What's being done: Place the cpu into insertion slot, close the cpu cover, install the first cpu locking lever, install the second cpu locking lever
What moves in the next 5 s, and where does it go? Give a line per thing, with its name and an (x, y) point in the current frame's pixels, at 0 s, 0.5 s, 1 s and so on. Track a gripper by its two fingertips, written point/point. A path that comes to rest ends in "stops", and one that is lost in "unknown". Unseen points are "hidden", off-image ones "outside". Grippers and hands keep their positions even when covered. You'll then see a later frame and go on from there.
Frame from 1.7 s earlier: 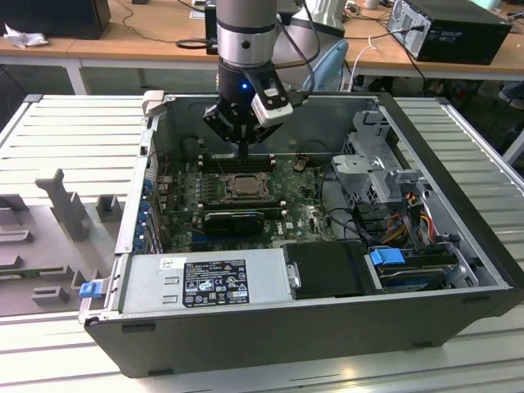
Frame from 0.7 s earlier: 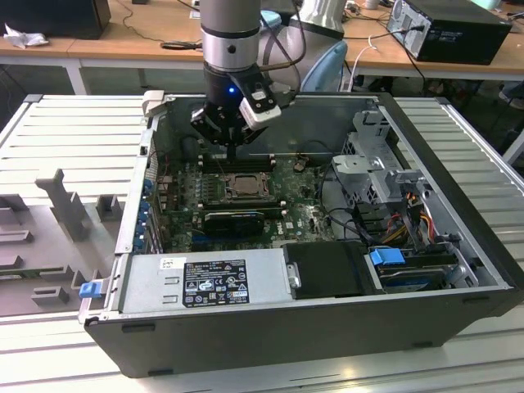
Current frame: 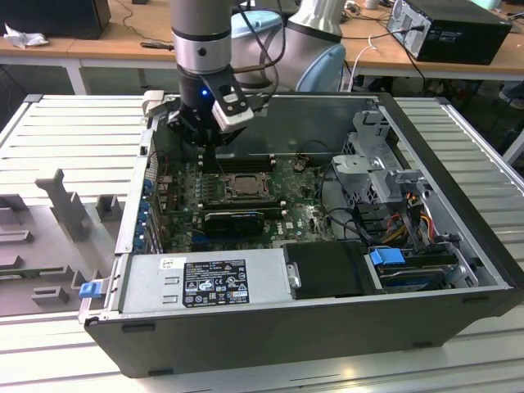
first metal CPU locking lever: (218, 162) (218, 162) (218, 162) (218, 162) (226, 164) (234, 166) (239, 167) stops
gripper: (211, 164)/(211, 164) (204, 161)/(203, 161) (204, 157)/(203, 157) (206, 156)/(205, 156) (215, 156)/(214, 156) (232, 157)/(232, 157) (240, 155)/(239, 155) (241, 159)/(241, 159) (245, 164)/(245, 164) stops

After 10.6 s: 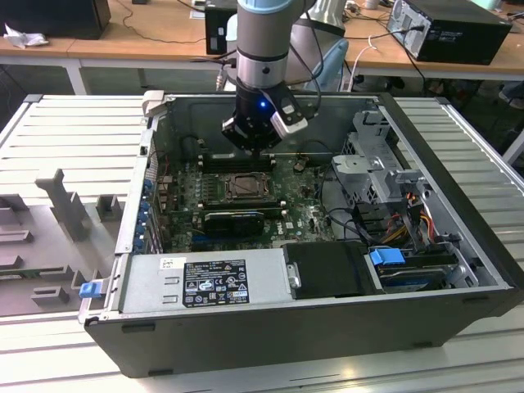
gripper: (254, 165)/(254, 165) (255, 166)/(254, 166) (255, 166)/(254, 166) (255, 167)/(255, 167) (255, 168)/(255, 168) (256, 163)/(255, 163) (256, 164)/(256, 164) (257, 171)/(257, 171) (259, 181)/(258, 181) (258, 186)/(257, 186) (253, 191)/(252, 191)

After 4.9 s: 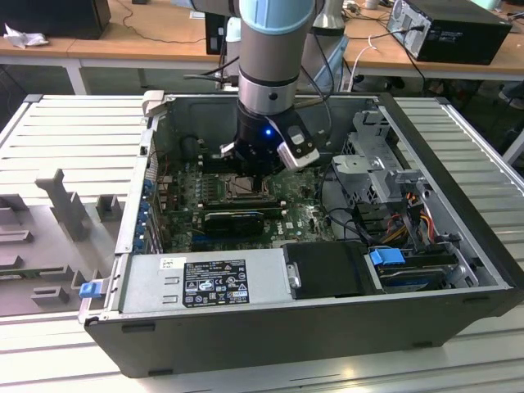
gripper: (256, 191)/(256, 191) (250, 193)/(250, 193) (244, 193)/(243, 193) (239, 195)/(239, 195) (236, 197)/(236, 197) (236, 199)/(236, 199) (234, 201)/(234, 201) (230, 203)/(229, 203) (228, 204)/(227, 204) stops

